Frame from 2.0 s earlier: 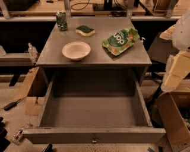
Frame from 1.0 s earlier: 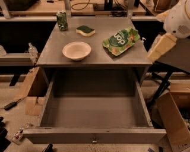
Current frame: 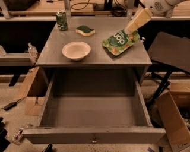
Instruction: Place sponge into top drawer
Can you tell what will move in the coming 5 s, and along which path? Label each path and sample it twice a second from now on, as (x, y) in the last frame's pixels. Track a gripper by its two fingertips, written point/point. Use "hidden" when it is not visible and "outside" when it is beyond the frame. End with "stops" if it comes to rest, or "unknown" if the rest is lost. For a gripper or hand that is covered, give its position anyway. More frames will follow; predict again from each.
robot gripper with yellow fingers: (126, 32)/(132, 19) (116, 30)/(122, 19) (95, 25)/(99, 18) (88, 25)/(92, 18) (80, 25)/(85, 18) (75, 26)/(80, 19) (73, 27)/(80, 20) (76, 30)/(82, 22) (79, 32)/(85, 24) (77, 33)/(84, 25) (74, 37)/(81, 26)

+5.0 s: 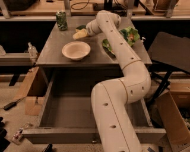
green and yellow sponge: (85, 31) (83, 31) (81, 30) stops
robot gripper with yellow fingers: (74, 37)/(81, 26) (73, 37)/(81, 26) (76, 35)/(81, 28) stops

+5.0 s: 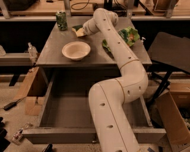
green and yellow sponge: (81, 30) (81, 30) (81, 30) (81, 30) (81, 30) (80, 30) (80, 31) (80, 31) (80, 30) (81, 27) (83, 19)
robot gripper with yellow fingers: (77, 35)/(81, 28) (77, 35)/(81, 28) (77, 35)/(81, 28) (77, 35)/(81, 28) (77, 35)/(81, 28) (74, 36)/(81, 27) (71, 38)/(80, 27) (73, 37)/(80, 27) (76, 35)/(80, 28) (77, 32)/(81, 25) (78, 23)/(83, 16)

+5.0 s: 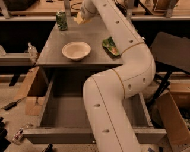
green and yellow sponge: (83, 19) (87, 13) (89, 14) hidden hidden hidden hidden hidden hidden hidden hidden
robot gripper with yellow fingers: (78, 23)/(83, 16) (80, 18)/(87, 11) (82, 18)/(89, 11) outside outside outside outside outside outside outside outside

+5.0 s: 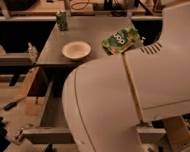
green and yellow sponge: hidden hidden (118, 0) (128, 10) (130, 22) (129, 30) (130, 52) (128, 66) (128, 71) (121, 81) (116, 88)
robot gripper with yellow fingers: outside outside outside (135, 18)/(121, 3) (137, 30)/(123, 10) (136, 38)/(122, 18) (136, 58)/(126, 39) (134, 73)/(125, 53) (134, 78)/(125, 58) (126, 87)/(119, 70) (121, 94)/(115, 79)

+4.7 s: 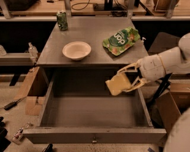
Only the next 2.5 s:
green and yellow sponge: (118, 84) (114, 90) (112, 90) (111, 89) (113, 89) (116, 89)
robot gripper with yellow fingers: (124, 91)/(117, 74) (119, 96)/(114, 81) (117, 97)/(112, 82) (115, 96)/(111, 80) (119, 100)/(110, 74) (123, 104)/(110, 69)

